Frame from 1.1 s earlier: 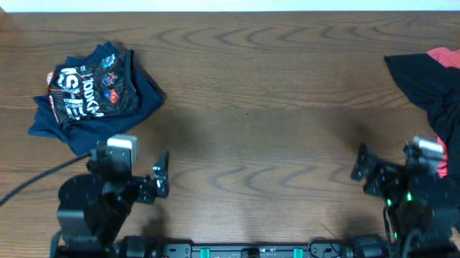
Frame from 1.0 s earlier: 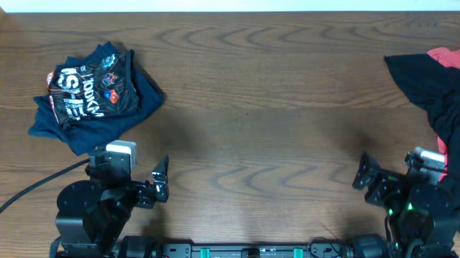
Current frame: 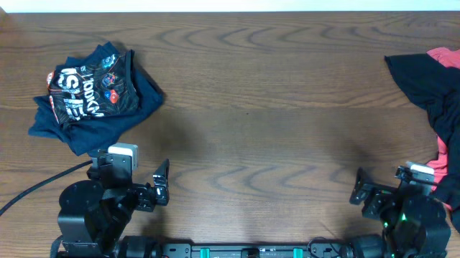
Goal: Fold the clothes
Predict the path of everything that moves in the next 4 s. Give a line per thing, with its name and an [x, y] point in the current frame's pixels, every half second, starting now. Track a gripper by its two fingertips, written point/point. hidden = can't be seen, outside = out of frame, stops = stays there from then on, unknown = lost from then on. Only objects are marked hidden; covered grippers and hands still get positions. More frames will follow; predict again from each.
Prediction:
robot's left gripper: [125, 154]/[168, 161] [125, 155]/[168, 161] [125, 155]/[168, 161] [125, 155]/[168, 161] [125, 155]/[168, 162] [136, 152]/[174, 157] [136, 140]/[175, 146] stops
robot's right gripper: [360, 168]/[404, 177] [341, 144]/[382, 145] [334, 144]/[373, 142] stops

